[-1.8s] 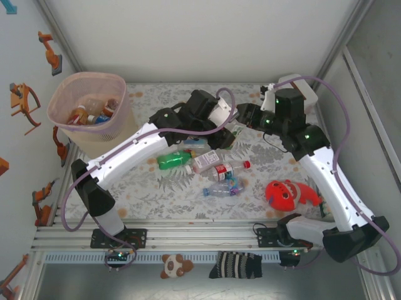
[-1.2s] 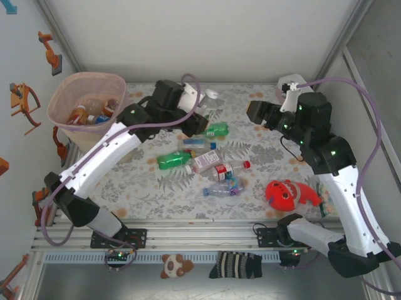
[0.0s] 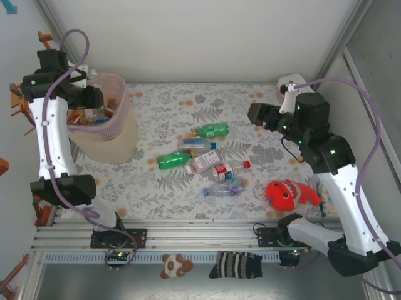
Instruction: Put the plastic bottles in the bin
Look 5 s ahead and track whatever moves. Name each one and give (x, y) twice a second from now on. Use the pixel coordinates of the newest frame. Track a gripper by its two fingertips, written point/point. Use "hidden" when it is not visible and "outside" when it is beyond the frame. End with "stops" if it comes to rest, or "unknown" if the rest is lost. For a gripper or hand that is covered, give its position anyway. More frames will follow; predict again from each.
clear bottle with white cap: (94, 99) (110, 103) (108, 107) hidden hidden hidden hidden hidden hidden hidden hidden
robot's left gripper: (90, 101)/(100, 101) (111, 112)/(119, 112) (118, 119)/(127, 117) (111, 115)/(126, 112) (102, 102)/(118, 100) (109, 99)/(125, 100) (154, 122)/(167, 134) (168, 144)/(176, 160) (170, 149)/(177, 166) (170, 154)/(176, 169) (171, 156)/(175, 168)
robot's right gripper: (251, 107)/(269, 109) (250, 103)/(268, 105) (250, 103)/(268, 105) (250, 103)/(268, 105) (251, 104)/(269, 105) (250, 107)/(267, 108) (247, 112)/(264, 113) (249, 114)/(266, 114) stops

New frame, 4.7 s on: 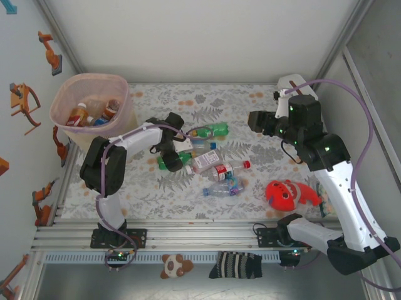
green bottle with yellow cap: (175, 159) (175, 159) (171, 153) (166, 133) (145, 103) (122, 92) (102, 90) (106, 99) (114, 108) stops
robot's left gripper: (171, 154)/(176, 168) (170, 156)/(174, 167) (166, 153)/(170, 163) (161, 131)/(166, 142) (138, 103)/(148, 112) (100, 88)/(114, 91) (92, 92)/(104, 91) (108, 113)/(118, 111) (115, 116)/(124, 113) (107, 116)/(123, 112) (93, 105)/(112, 103)

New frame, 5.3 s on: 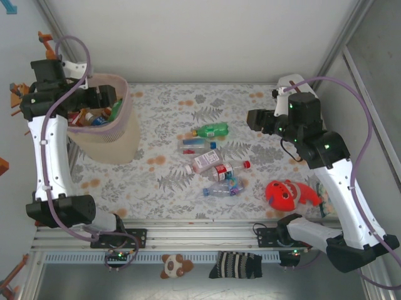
clear bottle with blue cap: (196, 146) (196, 146) (196, 146) (196, 146) (196, 145) (195, 144) (195, 144) (191, 137) (177, 116) (125, 86) (83, 99)
green bottle with yellow cap: (211, 131) (211, 131) (211, 131) (211, 131) (211, 130) (212, 130) (211, 131) (212, 128) (211, 133) (209, 138) (209, 139)
robot's left gripper: (95, 94)/(114, 94) (142, 91)/(157, 101) (179, 119)/(185, 134) (186, 136)/(188, 151) (191, 142)/(192, 155) (194, 140)/(196, 153) (195, 142)/(196, 152) (190, 135)/(191, 144) (178, 114)/(182, 125) (125, 80)/(135, 90) (74, 86)/(88, 92)
robot's right gripper: (250, 114)/(267, 114) (251, 114)/(268, 114) (253, 114)/(270, 114) (254, 115)/(271, 115) (256, 117)/(274, 116) (256, 118)/(274, 118) (257, 120)/(275, 119) (258, 120)/(276, 119) (256, 118)/(274, 118) (252, 117)/(270, 116) (250, 116)/(267, 115)

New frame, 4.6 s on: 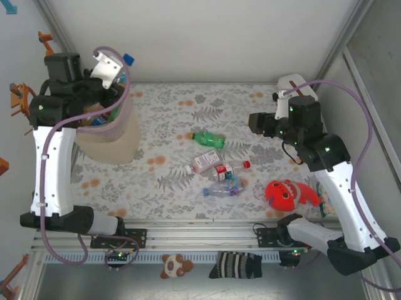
clear bottle with blue cap: (115, 79) (75, 104) (81, 106) (83, 110) (87, 114) (94, 117) stops
robot's left gripper: (113, 77)/(125, 87) (70, 89)/(84, 94) (74, 104)/(87, 108) (73, 110)/(86, 114) (73, 110)/(94, 116) (75, 100)/(98, 105) (86, 90)/(107, 93) (107, 99)/(123, 97) (108, 108)/(124, 104) stops
robot's right gripper: (252, 117)/(270, 116) (249, 115)/(266, 115) (246, 110)/(263, 109) (244, 106)/(261, 105) (244, 106)/(261, 105) (245, 109)/(262, 108) (237, 115)/(252, 112) (224, 132)/(235, 123) (218, 142)/(225, 131) (214, 149)/(219, 137) (214, 151)/(217, 140)

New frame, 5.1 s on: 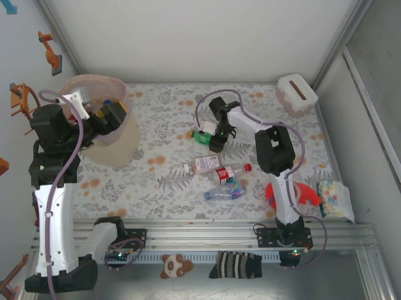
green bottle with yellow cap: (206, 139) (208, 123) (212, 108) (215, 102) (216, 101) (216, 101) (212, 99) (173, 80) (95, 67) (71, 82) (86, 90)
robot's left gripper: (109, 110)/(124, 106) (117, 110)/(130, 107) (150, 101)/(161, 105) (190, 94)/(199, 109) (215, 95)/(220, 113) (221, 99)/(224, 112) (219, 97)/(223, 109) (172, 75)/(182, 81) (93, 67)/(101, 61) (72, 86)/(73, 73) (91, 100)/(92, 87)
robot's right gripper: (214, 150)/(217, 140) (214, 137)/(219, 126) (207, 123)/(215, 113) (211, 122)/(216, 109) (211, 125)/(215, 112) (211, 125)/(215, 112) (214, 128)/(221, 111) (222, 129)/(232, 113) stops

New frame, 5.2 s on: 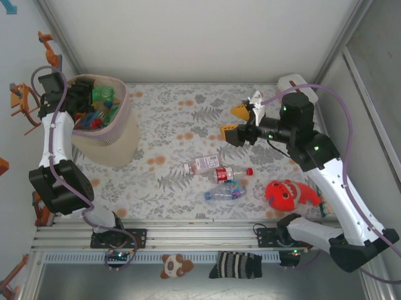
green bottle with yellow cap: (91, 93) (99, 95) (99, 96) (101, 98) (103, 101) stops
robot's left gripper: (94, 100)/(95, 85) (88, 101)/(90, 80) (89, 85)/(90, 74) (104, 91)/(105, 85) (101, 91)/(102, 85) (93, 77)/(95, 71) (101, 92)/(106, 87) (108, 105)/(113, 100) (112, 108)/(116, 103) (114, 108)/(119, 102) (117, 108)/(122, 103)
robot's right gripper: (220, 129)/(231, 113) (221, 128)/(231, 113) (222, 129)/(232, 114) (222, 129)/(232, 114) (222, 130)/(233, 115) (225, 130)/(237, 116) (235, 137)/(250, 134) (245, 158)/(258, 168) (248, 156)/(254, 167) (248, 164)/(252, 175) (247, 165)/(249, 173)

